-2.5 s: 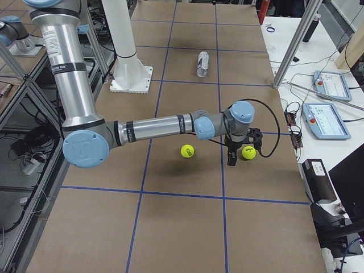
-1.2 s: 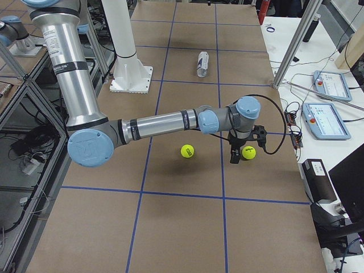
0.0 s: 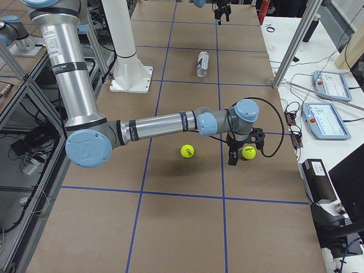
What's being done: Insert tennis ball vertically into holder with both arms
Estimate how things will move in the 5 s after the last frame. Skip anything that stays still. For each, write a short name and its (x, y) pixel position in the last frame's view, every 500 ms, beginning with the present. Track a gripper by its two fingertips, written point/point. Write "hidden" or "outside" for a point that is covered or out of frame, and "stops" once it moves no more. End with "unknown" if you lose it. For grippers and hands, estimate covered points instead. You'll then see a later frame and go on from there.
robot's left gripper: (227, 22)/(220, 26) (222, 40)/(212, 43) (215, 54)/(202, 55) (209, 62)/(196, 63) (207, 66)/(195, 66) (208, 68)/(196, 68) (210, 70)/(198, 70) (210, 71)/(198, 71) (210, 72)/(198, 72) (211, 74)/(199, 74) (211, 74)/(200, 75)
robot's right gripper: (230, 147)/(230, 164) (229, 146)/(230, 163) (226, 146)/(228, 162) (223, 149)/(225, 166) (220, 152)/(223, 169) stops

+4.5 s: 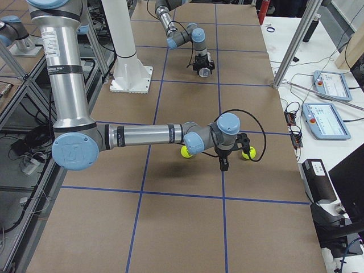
clear tennis ball can: (205, 64) (205, 64) (207, 64) (211, 61) (214, 61) (213, 62) (210, 65) (208, 66) stops
robot's left gripper: (211, 74)/(199, 75) (211, 74)/(200, 75) (211, 74)/(201, 75) (218, 69)/(208, 72) (224, 58)/(213, 63) (224, 54)/(214, 59) (219, 54)/(209, 59) stops
robot's right gripper: (219, 151)/(222, 168) (219, 151)/(222, 168) (219, 150)/(223, 167) (220, 149)/(223, 166) (220, 146)/(225, 163) (220, 140)/(223, 156) (214, 135)/(216, 151) (195, 141)/(196, 156) (186, 144)/(188, 159) stops

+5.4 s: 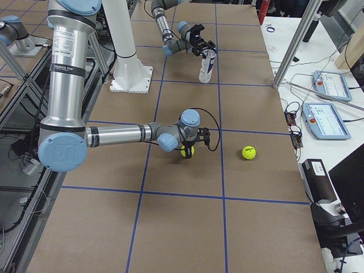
yellow tennis ball: (187, 151) (191, 141) (204, 111) (208, 89) (210, 71) (211, 57) (210, 53) (209, 52) (208, 52) (206, 54) (206, 58)
robot's right gripper: (187, 146)/(188, 157) (189, 138)/(191, 148) (203, 110)/(204, 119) (212, 78)/(212, 88) (212, 61)/(210, 70) (210, 53)/(208, 62) (210, 49)/(208, 58) (209, 49)/(207, 58) (206, 51)/(204, 59) stops

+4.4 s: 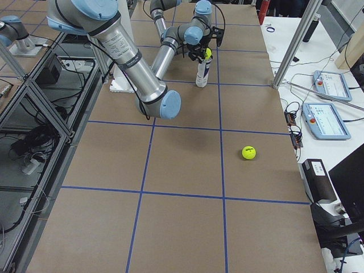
yellow tennis ball: (206, 53) (206, 57) (204, 66) (202, 76) (201, 81) stops
robot's right gripper: (206, 51)/(203, 59) (206, 51)/(204, 60) (206, 49)/(203, 60) (207, 49)/(203, 60) (208, 49)/(205, 60) (214, 62)/(211, 73) (228, 81)/(227, 94) (243, 105)/(242, 117) (254, 131)/(254, 144) (253, 140)/(254, 153) (249, 146)/(250, 158)

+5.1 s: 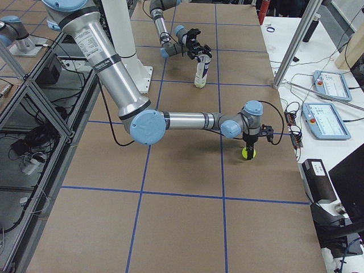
yellow tennis ball: (249, 152) (242, 128) (236, 103) (227, 83) (216, 66) (208, 53) (207, 52) (204, 61) (202, 66) (201, 70) (200, 74)
robot's left gripper: (211, 57)/(201, 62) (211, 57)/(201, 62) (211, 57)/(201, 62) (211, 57)/(201, 62) (211, 58)/(201, 62) (211, 58)/(201, 62) (211, 58)/(200, 62) (211, 58)/(201, 62) (211, 58)/(200, 62) (210, 49)/(198, 53) (215, 38)/(206, 43)
robot's right gripper: (248, 147)/(249, 159) (248, 150)/(249, 159) (246, 115)/(245, 123) (221, 74)/(218, 82) (212, 58)/(208, 66) (209, 51)/(205, 59) (207, 50)/(203, 58) (206, 49)/(202, 59) (206, 48)/(202, 58) (211, 53)/(206, 65) (216, 71)/(212, 82)

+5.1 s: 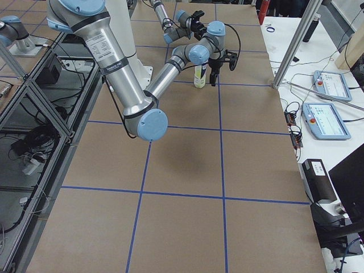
robot's left gripper: (217, 36)/(209, 42) (226, 26)/(222, 31) (231, 19)/(229, 25) (228, 13)/(229, 18) (222, 10)/(223, 15) (219, 6)/(219, 10) (217, 2)/(218, 5) (217, 2)/(218, 6) outside/(218, 3) stops
robot's right gripper: (217, 75)/(214, 86) (223, 97)/(222, 109) (223, 112)/(224, 125) (221, 123)/(222, 136) (217, 132)/(218, 146) (215, 142)/(217, 158) (216, 144)/(218, 161) (217, 144)/(220, 160) stops

